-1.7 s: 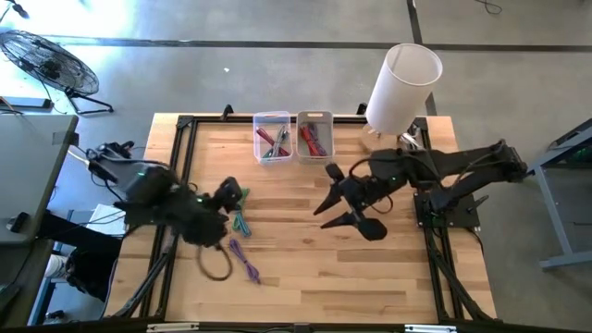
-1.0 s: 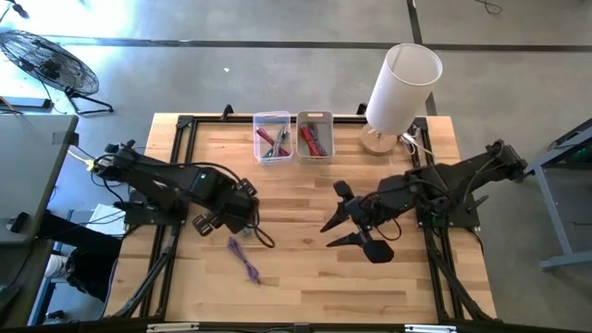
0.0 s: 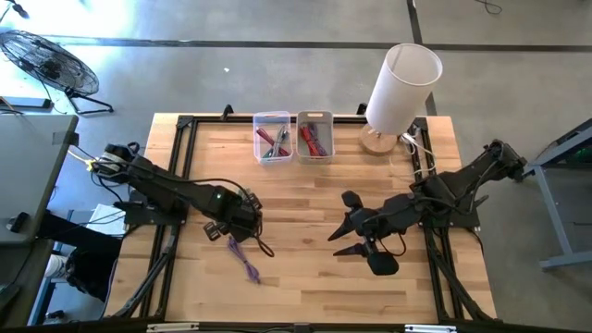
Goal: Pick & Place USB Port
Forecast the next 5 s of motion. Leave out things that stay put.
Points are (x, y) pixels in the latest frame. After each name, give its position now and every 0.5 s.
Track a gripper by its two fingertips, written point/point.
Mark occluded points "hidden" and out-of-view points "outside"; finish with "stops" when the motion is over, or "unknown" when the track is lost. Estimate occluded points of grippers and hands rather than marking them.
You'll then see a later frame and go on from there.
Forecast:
teal coiled cable: hidden hidden hidden hidden hidden hidden hidden (240, 129) hidden (262, 118) (268, 131)
robot's left gripper: (246, 217)/(235, 224) (252, 220)/(241, 226) (253, 221)/(242, 228) (251, 225)/(241, 232) (250, 233)/(248, 234) (264, 223)/(262, 225) (271, 178)/(270, 181) (238, 101)/(240, 104) (253, 78)/(256, 80) (276, 87)/(279, 88) (274, 101)/(276, 101)
robot's right gripper: (334, 254)/(329, 242) (333, 253)/(329, 240) (333, 253)/(329, 240) (333, 253)/(329, 240) (333, 252)/(328, 239) (335, 253)/(330, 240) (356, 242)/(350, 230) (358, 235)/(353, 223) (355, 227)/(352, 216) (357, 231)/(353, 219) (358, 232)/(355, 220)

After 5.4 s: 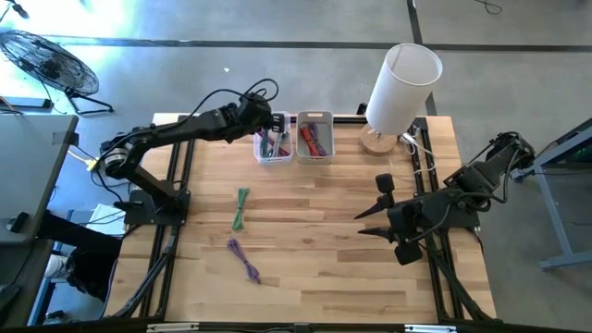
robot's left gripper: (269, 114)/(271, 115) (268, 118)/(270, 118) (275, 115)/(281, 117) (292, 85)/(296, 90) (252, 104)/(252, 109) (209, 160)/(209, 162) (209, 185)/(210, 189) (219, 196)/(223, 202) (227, 203)/(233, 209) (233, 205)/(239, 211) (234, 205)/(240, 211)

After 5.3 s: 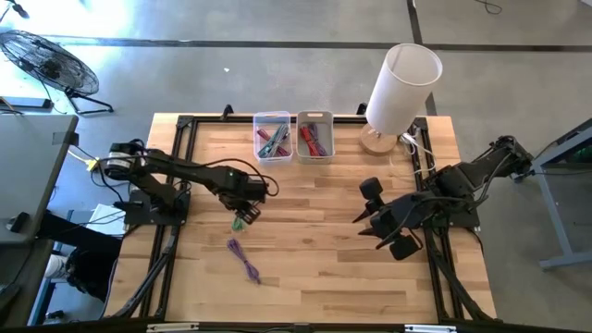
green coiled cable: (241, 210) (244, 212) (247, 212) (253, 203) (264, 186) (275, 168) (286, 172) (296, 176) (301, 177) stops
robot's left gripper: (235, 205)/(242, 211) (236, 212)/(242, 219) (240, 221)/(241, 221) (255, 199)/(255, 199) (270, 154)/(270, 155) (281, 169)/(281, 170) (294, 177)/(294, 178) (300, 180)/(300, 180) (306, 181)/(306, 182) stops
robot's right gripper: (359, 233)/(354, 224) (359, 234)/(354, 224) (362, 239)/(356, 229) (364, 239)/(359, 229) (344, 234)/(338, 222) (318, 197)/(315, 186) (309, 193)/(305, 174) (306, 184)/(304, 165) (303, 187)/(300, 169) (297, 192)/(293, 173) (297, 193)/(293, 174)

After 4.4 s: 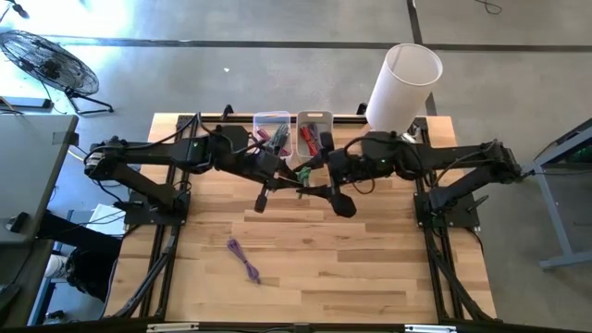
green coiled cable: (303, 180) (303, 180) (309, 175) (324, 163) (319, 150) (315, 143) (317, 142) (317, 143) (315, 142) hidden (314, 141)
robot's left gripper: (308, 184)/(307, 184) (307, 184)/(307, 184) (308, 183)/(307, 185) (300, 173)/(296, 185) (240, 126)/(239, 140) (207, 116)/(209, 128) (201, 118)/(204, 130) (210, 132)/(210, 142) (213, 146)/(213, 156) (213, 174)/(210, 184) (215, 203)/(210, 211)
robot's right gripper: (297, 192)/(294, 174) (297, 193)/(293, 174) (294, 178)/(294, 176) (308, 164)/(308, 162) (319, 145)/(320, 144) (305, 138)/(306, 137) (312, 126)/(313, 125) (314, 132)/(315, 131) (302, 140)/(310, 134) (277, 148)/(279, 138) (309, 190)/(302, 174)

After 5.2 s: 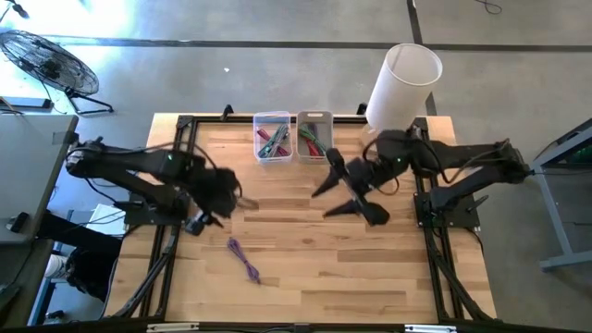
purple coiled cable: (244, 261) (244, 261) (244, 261) (244, 261) (244, 261) hidden (265, 248) (275, 198) (278, 189) (299, 185) (303, 184)
robot's left gripper: (229, 219)/(223, 227) (239, 236)/(232, 243) (246, 246)/(240, 253) (243, 258)/(236, 264) (244, 258)/(238, 264) (245, 257)/(242, 261) (257, 252)/(257, 253) (276, 199)/(276, 200) (280, 188)/(280, 189) (301, 184)/(301, 185) (307, 182)/(307, 183)
robot's right gripper: (322, 213)/(312, 196) (333, 233)/(321, 215) (341, 235)/(328, 217) (345, 242)/(331, 225) (346, 244)/(332, 227) (350, 251)/(336, 234) (366, 251)/(351, 233) (353, 231)/(346, 211) (329, 213)/(328, 192) (318, 203)/(318, 182) (315, 200)/(313, 179)

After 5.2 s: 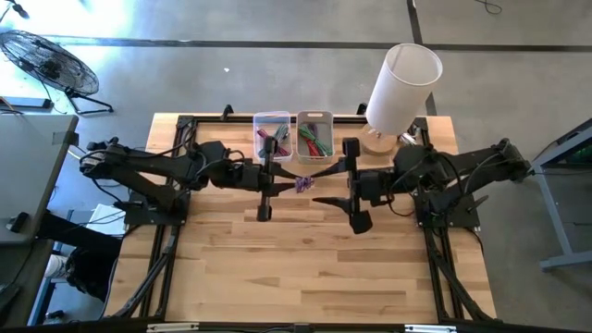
purple coiled cable: (304, 184) (307, 185) (311, 184) (309, 183) (307, 181) (306, 183) (323, 150) (313, 144) (320, 148) stops
robot's left gripper: (307, 182)/(307, 183) (311, 183)/(311, 184) (314, 182)/(314, 183) (314, 181)/(314, 182) (314, 180)/(314, 182) (311, 180)/(308, 190) (299, 182)/(294, 196) (241, 156)/(239, 171) (221, 152)/(220, 166) stops
robot's right gripper: (313, 200)/(311, 179) (309, 200)/(307, 179) (308, 197)/(306, 177) (307, 187)/(306, 178) (306, 177)/(305, 176) (306, 178)/(306, 177) (319, 146)/(319, 146) (304, 143)/(304, 143) (311, 126)/(311, 126) (314, 122)/(314, 121) (311, 125)/(315, 123)

